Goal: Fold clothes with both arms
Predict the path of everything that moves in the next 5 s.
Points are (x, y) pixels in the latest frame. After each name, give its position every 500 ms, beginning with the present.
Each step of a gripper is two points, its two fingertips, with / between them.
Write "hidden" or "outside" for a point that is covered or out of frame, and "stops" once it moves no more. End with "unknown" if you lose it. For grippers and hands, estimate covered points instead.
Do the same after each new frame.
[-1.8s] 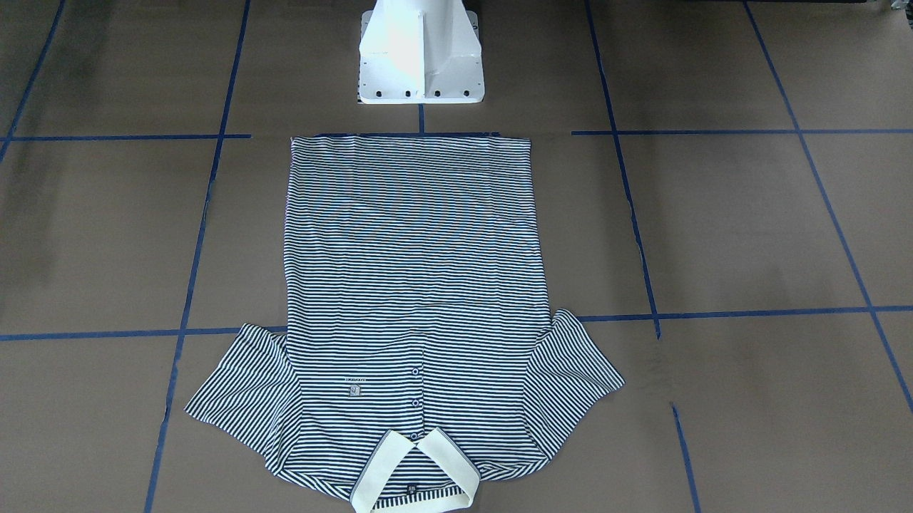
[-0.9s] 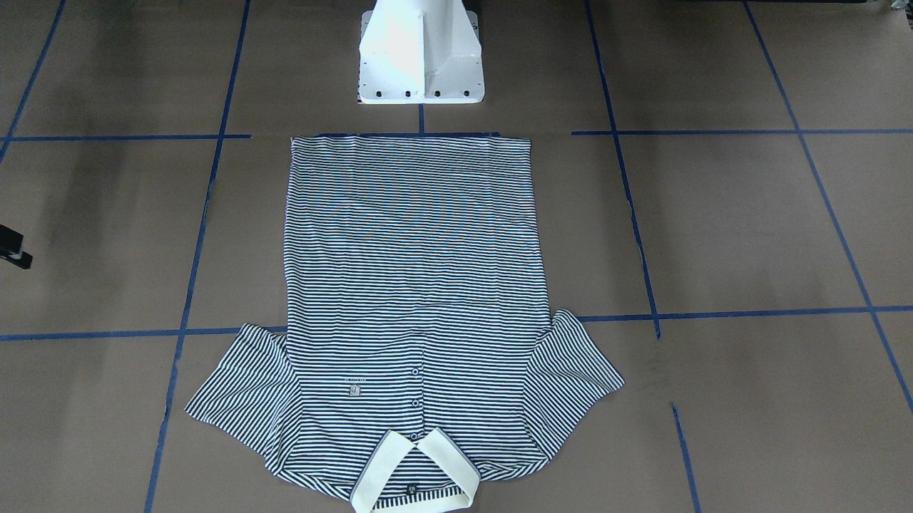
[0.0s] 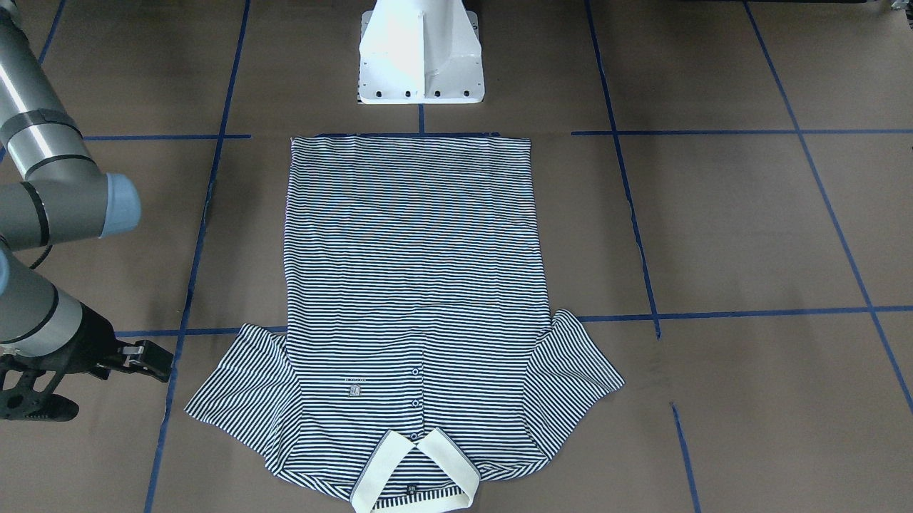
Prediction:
robot's left gripper: outside outside outside outside outside outside outside outside/(885, 159) (824, 253)/(777, 239) (691, 331)/(639, 331) (635, 375)/(592, 378)
robot's right gripper: (166, 373)/(109, 371) (191, 408)/(145, 400) (213, 409)/(173, 404) (211, 410)/(192, 407) (246, 403)/(246, 403) (327, 399)/(326, 399) (345, 420)/(341, 419) (366, 392)/(323, 386) (336, 313)/(284, 310) (286, 247)/(237, 248) (278, 240)/(229, 241)

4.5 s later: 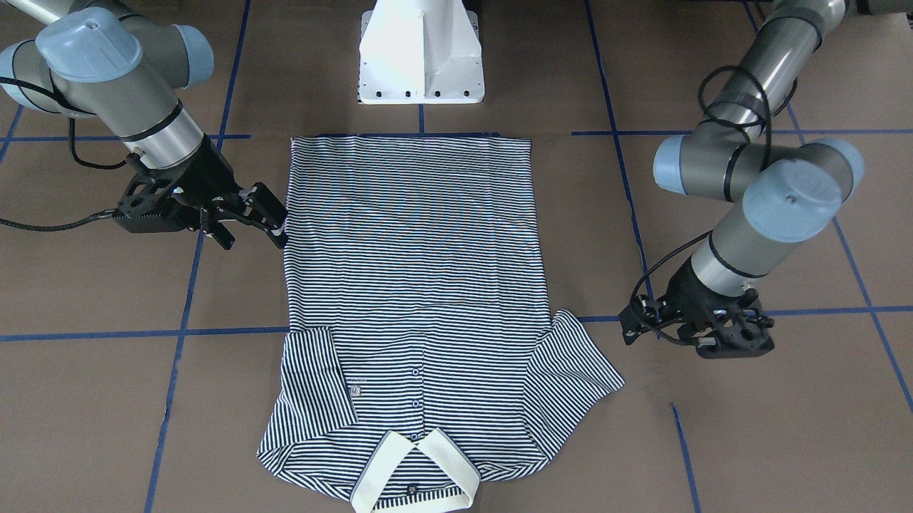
robot's left gripper: (683, 338)/(630, 338) (633, 376)/(592, 379) (624, 383)/(596, 385) (611, 385)/(609, 385) (609, 384)/(608, 384) (622, 383)/(606, 384) (628, 389)/(610, 390) (628, 387)/(606, 389) (622, 387)/(607, 388) (606, 386)/(605, 386) (561, 371)/(560, 371)

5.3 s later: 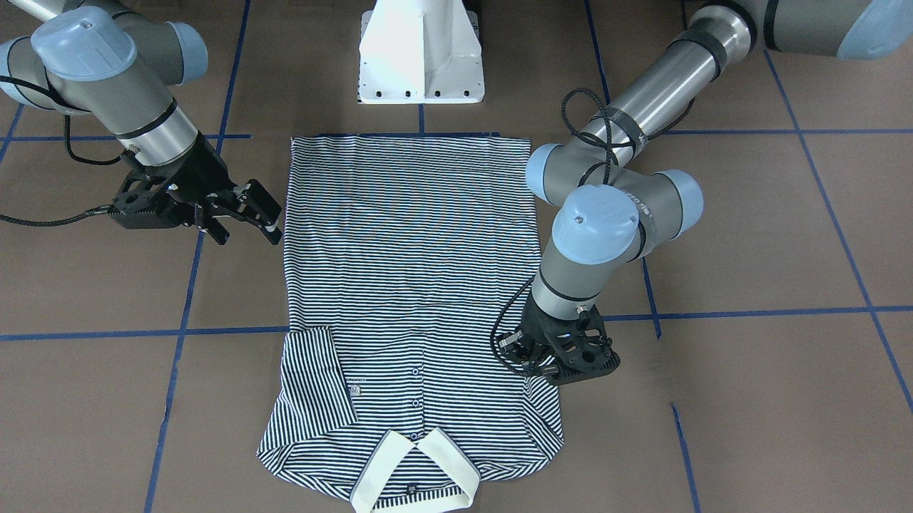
robot's left gripper: (529, 369)/(528, 369) (515, 384)/(514, 384) (505, 388)/(502, 388) (515, 363)/(483, 368) (527, 284)/(490, 281) (544, 255)/(503, 251) (546, 256)/(505, 253) (545, 255)/(503, 252) (546, 256)/(504, 253) (535, 227)/(495, 226) (519, 154)/(485, 160)
robot's right gripper: (277, 240)/(229, 241) (277, 240)/(229, 241) (278, 239)/(230, 240) (309, 216)/(265, 213) (353, 146)/(314, 136) (329, 136)/(302, 124) (312, 146)/(290, 133) (306, 146)/(287, 134) (298, 139)/(297, 138) (302, 132)/(301, 131) (302, 131)/(301, 131)

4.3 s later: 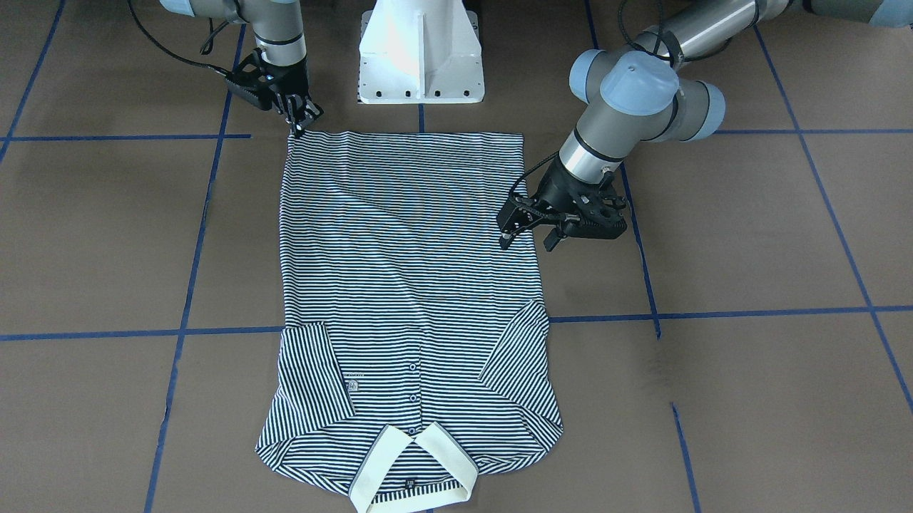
striped polo shirt: (411, 318) (411, 318) (411, 318) (411, 318) (411, 318) (412, 321) (413, 327) (415, 333) (417, 338) (419, 344) (419, 346)
robot's left gripper: (544, 252)/(503, 249) (522, 183)/(485, 186) (528, 145)/(495, 152) (533, 142)/(504, 149) (515, 141)/(513, 141) (504, 105)/(504, 105) (509, 78)/(509, 78) (534, 178)/(533, 178) (555, 282)/(554, 283) (568, 351)/(568, 351) (568, 370)/(567, 370)
robot's right gripper: (300, 135)/(299, 135) (302, 131)/(301, 131) (302, 131)/(301, 131) (302, 131)/(301, 131) (302, 131)/(301, 131) (301, 123)/(300, 122) (288, 116)/(287, 115) (276, 206)/(275, 206) (273, 318)/(272, 317) (276, 391)/(275, 390) (283, 404)/(282, 403)

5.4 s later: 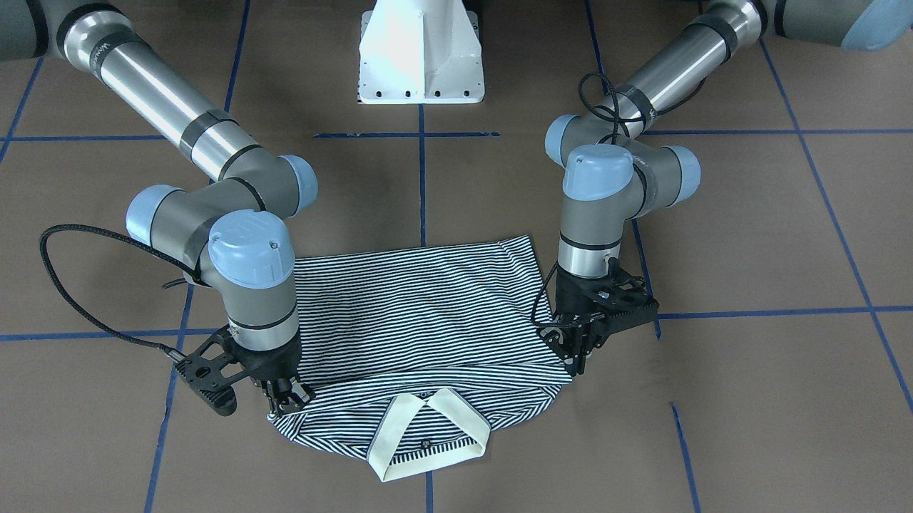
striped polo shirt: (419, 346) (419, 346) (419, 346) (419, 346) (419, 346) (418, 346) (417, 345) (406, 337) (354, 290) (323, 254) (316, 231)
robot's left gripper: (574, 376)/(571, 376) (581, 374)/(570, 378) (572, 365)/(560, 368) (566, 345)/(554, 348) (565, 343)/(554, 346) (567, 344)/(556, 346) (571, 341)/(560, 343) (574, 337)/(563, 339) (556, 311)/(544, 313) (504, 241)/(492, 241) (467, 189)/(455, 189)
robot's right gripper: (283, 410)/(281, 408) (291, 438)/(265, 415) (298, 386)/(260, 355) (303, 291)/(275, 267) (300, 278)/(280, 260) (292, 273)/(281, 264) (286, 267)/(286, 267) (246, 234)/(246, 234) (230, 154)/(230, 154) (249, 85)/(249, 84) (263, 68)/(252, 61)

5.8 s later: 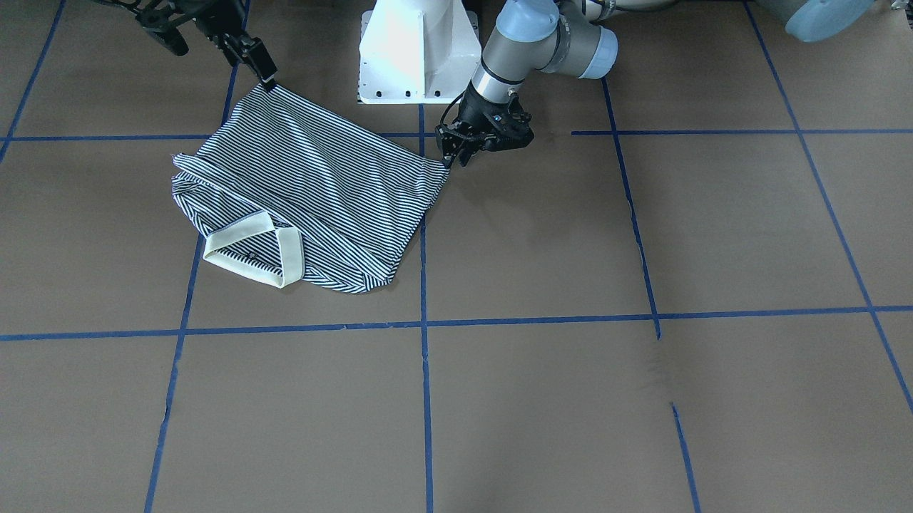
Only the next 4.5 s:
striped polo shirt: (304, 192) (304, 192) (304, 192) (304, 192) (305, 193) (353, 223) (401, 254) (450, 284) (463, 296) (471, 304)
robot's left gripper: (459, 166)/(444, 168) (457, 166)/(442, 168) (455, 168)/(440, 170) (451, 170)/(439, 172) (447, 174)/(446, 174) (472, 207)/(471, 207) (536, 288)/(535, 288) (578, 397)/(577, 397) (596, 420)/(581, 422) (592, 371)/(576, 370)
robot's right gripper: (271, 89)/(239, 66) (265, 107)/(234, 83) (264, 109)/(233, 84) (264, 110)/(234, 85) (265, 111)/(234, 87) (264, 112)/(234, 87) (260, 114)/(230, 90) (261, 125)/(233, 100) (293, 157)/(264, 133) (371, 180)/(330, 162)

